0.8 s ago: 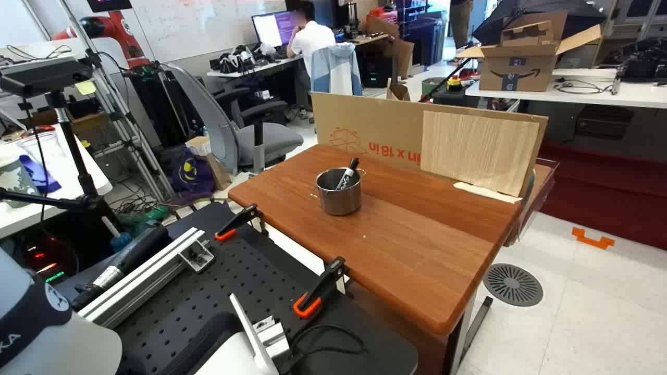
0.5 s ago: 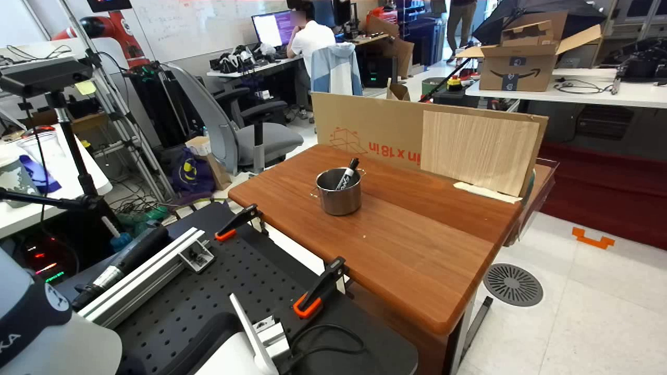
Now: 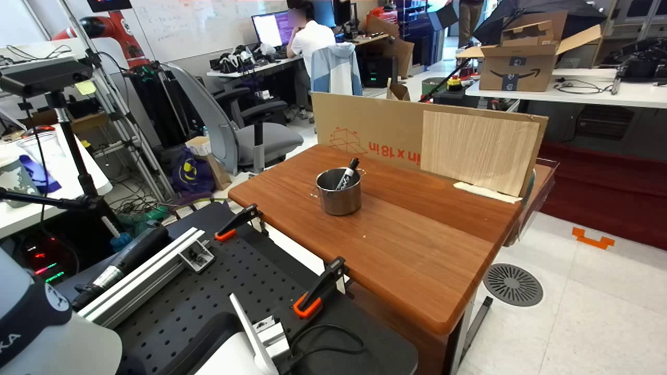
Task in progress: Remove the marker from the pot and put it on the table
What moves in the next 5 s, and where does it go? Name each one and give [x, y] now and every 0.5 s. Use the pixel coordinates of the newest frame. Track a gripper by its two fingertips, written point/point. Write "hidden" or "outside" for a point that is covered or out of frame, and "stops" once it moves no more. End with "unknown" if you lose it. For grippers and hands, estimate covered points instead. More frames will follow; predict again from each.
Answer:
black and white marker: [344, 179] [344, 179] [344, 179] [344, 179] [344, 179] [344, 179] [344, 179] [344, 179] [344, 179] [344, 178] [348, 160]
gripper: [342, 23]/[298, 9] [342, 23]/[298, 9] [336, 38]/[293, 24] [340, 78]/[303, 65] [357, 113]/[325, 100] [368, 148]/[337, 137] [374, 159]/[344, 150] [370, 163]/[342, 153] [363, 165]/[349, 161] [360, 165]/[354, 163] [363, 156]/[357, 155]

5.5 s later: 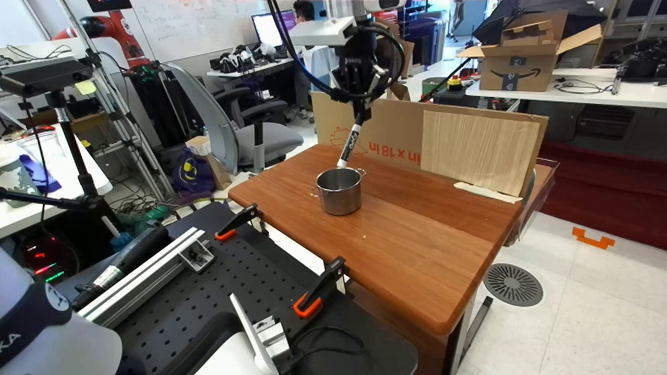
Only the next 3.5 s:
black and white marker: [351, 141] [333, 130] [315, 134] [305, 157] [308, 168] [312, 171] [315, 172] [318, 173]
gripper: [367, 120]/[361, 118] [353, 93]/[347, 92] [324, 115]/[318, 114] [318, 139]/[312, 138] [322, 151]/[317, 149] [328, 158]/[323, 157] [334, 165]/[329, 163] [343, 166]/[326, 160]

